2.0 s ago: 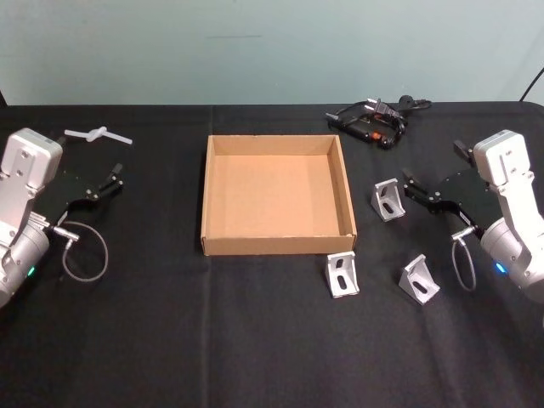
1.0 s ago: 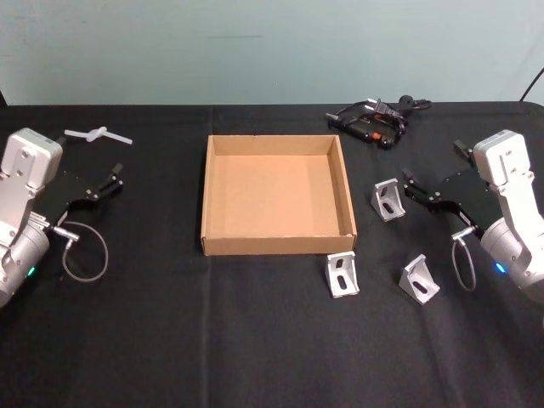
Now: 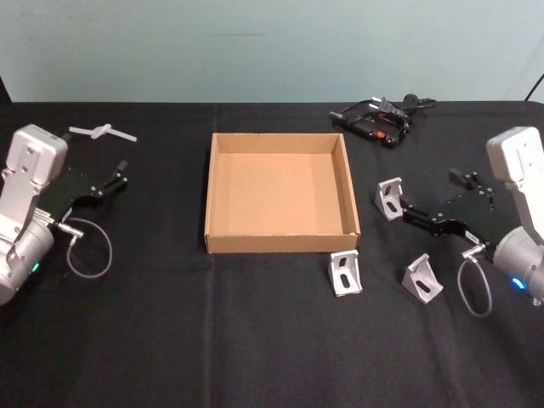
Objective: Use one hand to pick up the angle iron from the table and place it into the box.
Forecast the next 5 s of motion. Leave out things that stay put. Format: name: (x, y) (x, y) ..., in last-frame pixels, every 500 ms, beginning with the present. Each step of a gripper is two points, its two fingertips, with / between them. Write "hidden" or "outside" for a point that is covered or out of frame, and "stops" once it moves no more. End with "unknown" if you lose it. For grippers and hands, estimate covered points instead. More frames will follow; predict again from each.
silver angle iron bracket: (388, 200) (388, 200) (388, 200) (388, 200) (388, 200) (388, 200) (387, 198) (384, 183) (359, 160) (324, 143) (303, 145)
robot's right gripper: (399, 200)/(446, 175) (375, 207)/(418, 181) (366, 197)/(410, 176) (360, 193)/(403, 173) (359, 192)/(401, 173) (366, 188)/(392, 176) (369, 188)/(389, 179) (370, 169)/(391, 158) (339, 144)/(360, 131) (301, 126)/(321, 114) (277, 121)/(296, 109)

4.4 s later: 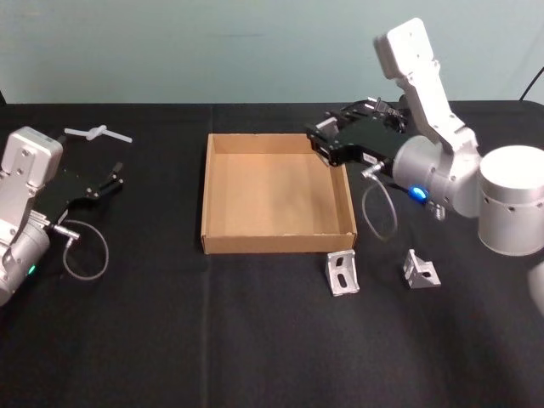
silver angle iron bracket: (328, 143) (308, 145) (287, 146) (280, 148) (282, 150) (284, 154) (283, 166) (282, 173) stops
robot's right gripper: (308, 129)/(328, 117) (281, 121)/(300, 109) (260, 133)/(279, 120) (257, 140)/(275, 128) (256, 144)/(274, 131) (265, 140)/(284, 128) (263, 139)/(287, 124) (258, 146)/(298, 120) (291, 173)/(331, 141) (337, 205)/(380, 170) (379, 226)/(426, 193)

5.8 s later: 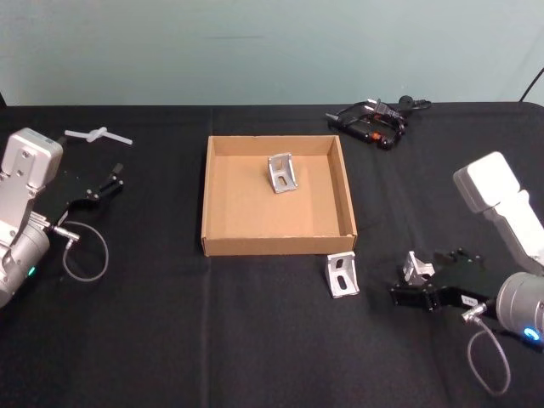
silver angle iron bracket: (421, 273) (421, 273) (421, 273) (420, 273) (419, 273) (418, 267) (411, 228) (374, 194) (335, 168) (323, 163) (318, 168)
robot's right gripper: (390, 287)/(436, 258) (393, 286)/(440, 262) (392, 283)/(438, 260) (402, 278)/(428, 265) (414, 274)/(420, 271) (416, 272)/(421, 269) (412, 230)/(417, 228) (373, 185)/(378, 182) (323, 166)/(327, 163) (308, 161)/(312, 159) (306, 161)/(314, 156)

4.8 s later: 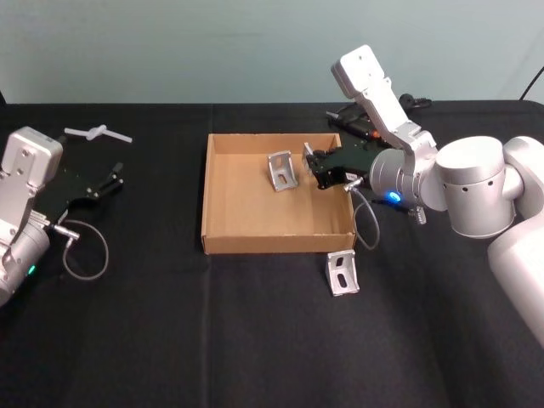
silver angle iron bracket: (315, 161) (321, 179) stops
robot's right gripper: (308, 160)/(312, 158) (300, 165)/(318, 153) (291, 171)/(327, 147) (300, 184)/(340, 152) (313, 218)/(345, 178) (322, 261)/(352, 216) (332, 277)/(365, 236) (325, 280)/(359, 244) (319, 286)/(354, 253) (313, 283)/(349, 250) (315, 280)/(347, 251)

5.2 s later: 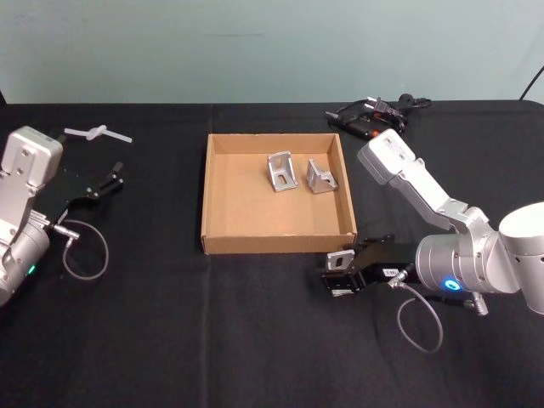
silver angle iron bracket: (342, 275) (332, 280) (327, 279) (318, 260) (302, 212) (285, 159) (262, 161) (256, 172) (251, 179) stops
robot's right gripper: (317, 278)/(345, 253) (326, 271)/(338, 260) (332, 267)/(335, 264) (325, 253)/(328, 250) (308, 189)/(312, 186) (291, 148)/(295, 145) (266, 151)/(270, 148) (254, 156)/(257, 153) (249, 159)/(259, 151) (240, 166)/(267, 144) (247, 181)/(282, 149)

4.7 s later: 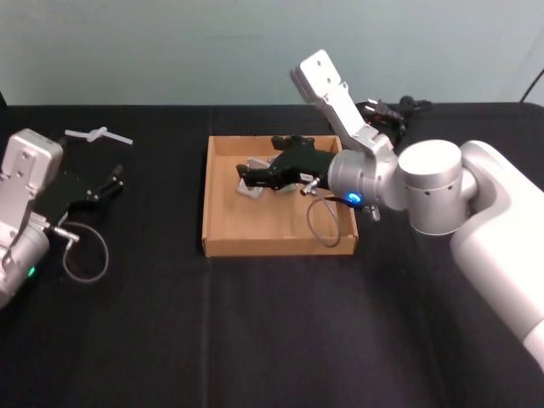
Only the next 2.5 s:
robot's right gripper: (238, 168)/(269, 142) (252, 185)/(288, 151) (272, 175)/(316, 143) (305, 168)/(354, 149) stops

